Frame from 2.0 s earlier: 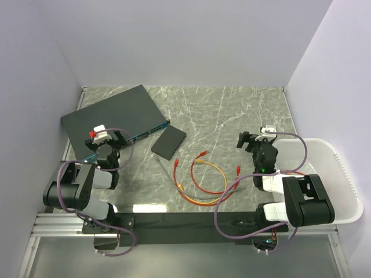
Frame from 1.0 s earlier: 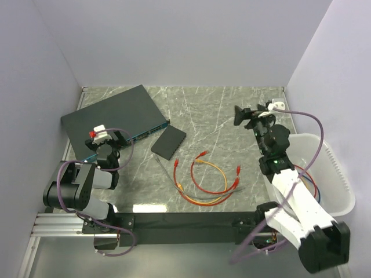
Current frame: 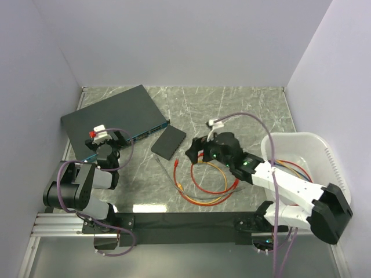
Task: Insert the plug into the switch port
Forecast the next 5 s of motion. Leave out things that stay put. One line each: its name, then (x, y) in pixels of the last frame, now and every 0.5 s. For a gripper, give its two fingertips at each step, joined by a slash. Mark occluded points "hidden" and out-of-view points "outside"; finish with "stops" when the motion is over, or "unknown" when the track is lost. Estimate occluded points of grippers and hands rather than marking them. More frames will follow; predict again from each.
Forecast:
robot's left gripper: (99, 137)/(117, 130) (99, 137)/(117, 130) (97, 134)/(116, 126) (98, 110)/(114, 101) (104, 132)/(117, 122) (103, 134)/(115, 123) (107, 133)/(118, 123) (136, 133)/(142, 136) (144, 143)/(147, 150) (150, 147)/(151, 154) (153, 151)/(154, 154)
robot's right gripper: (186, 152)/(202, 146) (176, 170)/(190, 163) (172, 172)/(186, 164) (169, 175)/(182, 166) (154, 170)/(166, 162) (157, 169)/(163, 165) (163, 176)/(163, 176) (161, 173)/(161, 173) (165, 170)/(165, 170) stops

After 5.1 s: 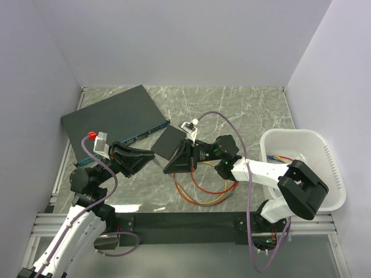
grey network cable: (194, 188) (194, 187) (195, 186) (196, 186) (196, 186) (196, 186) (196, 186) (207, 187) (216, 187) stops
robot's left gripper: (154, 151)/(154, 153) (156, 151)/(156, 151) (158, 149)/(158, 150) (161, 149)/(161, 150) (162, 149)/(162, 150) (162, 150)/(162, 151) (162, 150)/(162, 151) (158, 145)/(167, 149) (151, 139)/(165, 137) (153, 140)/(166, 138) (154, 142)/(167, 139)
robot's right gripper: (163, 170)/(163, 170) (162, 165)/(162, 156) (165, 155)/(168, 148) (164, 158)/(166, 154) (162, 160)/(164, 156) (162, 160)/(163, 157) (162, 160)/(162, 160) (172, 152)/(172, 152) (189, 155)/(189, 155) (185, 154)/(185, 154) (175, 159)/(175, 159)

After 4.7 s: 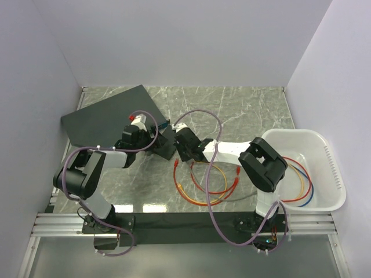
robot's left gripper: (154, 142)/(167, 140) (155, 141)/(167, 138) (158, 138)/(169, 137) (162, 136)/(170, 136) (165, 139)/(170, 139) (165, 142)/(169, 141) (167, 142)/(170, 142) (168, 140)/(171, 141) (168, 137)/(171, 137) stops
robot's right gripper: (182, 155)/(182, 155) (174, 160)/(174, 160) (174, 160)/(174, 160) (176, 158)/(176, 158) (178, 160)/(178, 160) (178, 164)/(178, 164) (179, 164)/(179, 164) (179, 163)/(179, 163) (177, 159)/(177, 159) (176, 157)/(176, 157) (173, 155)/(175, 154)

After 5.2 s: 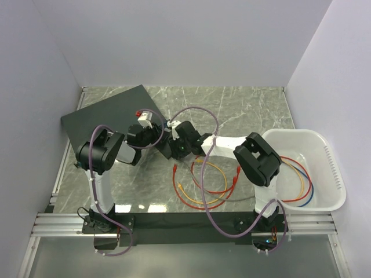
red network cable: (202, 191) (203, 193) (203, 193) (203, 193) (205, 190) (207, 189) (207, 190) (212, 185) (220, 188) (220, 188) (215, 185)
robot's left gripper: (167, 135)/(169, 135) (169, 142)/(175, 141) (152, 145)/(161, 141) (146, 148)/(154, 145) (143, 149)/(151, 145) (142, 143)/(150, 140) (153, 147)/(159, 148) (155, 148)/(161, 148) (159, 138)/(166, 137) (170, 135)/(176, 134) (174, 135)/(180, 135)
robot's right gripper: (172, 155)/(177, 152) (166, 143)/(177, 136) (168, 164)/(179, 158) (171, 171)/(179, 168) (174, 172)/(176, 171) (170, 182)/(171, 181) (168, 183)/(168, 181) (182, 166)/(183, 164) (193, 157)/(195, 157) (190, 162)/(192, 161) (182, 160)/(184, 160)

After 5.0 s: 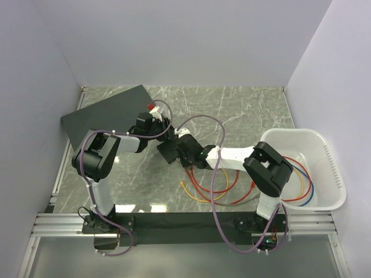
small black network switch: (175, 147) (168, 146) (162, 151) (163, 152) (159, 154) (156, 158) (156, 159) stops
grey network cable: (213, 191) (207, 187) (202, 187) (202, 188) (202, 189) (201, 190) stops
red network cable: (215, 185) (209, 184) (206, 184) (208, 184) (209, 181) (208, 181) (206, 182) stops
robot's left gripper: (174, 135)/(180, 135) (166, 145)/(170, 145) (159, 150)/(163, 148) (160, 136)/(165, 134) (152, 143)/(157, 142) (147, 147)/(152, 145) (151, 146)/(156, 144) stops
robot's right gripper: (182, 160)/(184, 160) (171, 162)/(173, 161) (167, 166)/(169, 165) (176, 166)/(177, 165) (176, 161)/(177, 161) (172, 165)/(174, 164) (171, 169)/(172, 168) (168, 173)/(169, 172) stops

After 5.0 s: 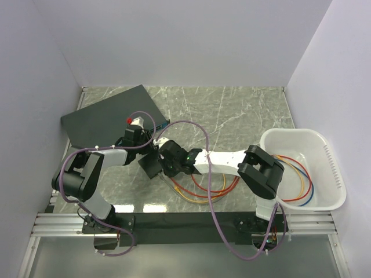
small black network switch: (156, 161) (156, 161) (156, 161) (156, 160) (156, 160) (156, 159) (155, 158) (155, 157) (155, 153) stops
red network cable: (205, 184) (206, 185) (205, 184) (204, 183) (204, 183) (203, 182) (203, 182) (203, 182) (202, 179) stops
robot's right gripper: (166, 173)/(167, 172) (169, 176)/(170, 175) (166, 174)/(168, 173) (166, 172)/(167, 171) (166, 171)/(167, 170) (165, 170)/(167, 169) (165, 169)/(166, 168) (165, 167)/(167, 166) (163, 162)/(164, 162) (161, 157)/(168, 152) (165, 149)/(174, 144)

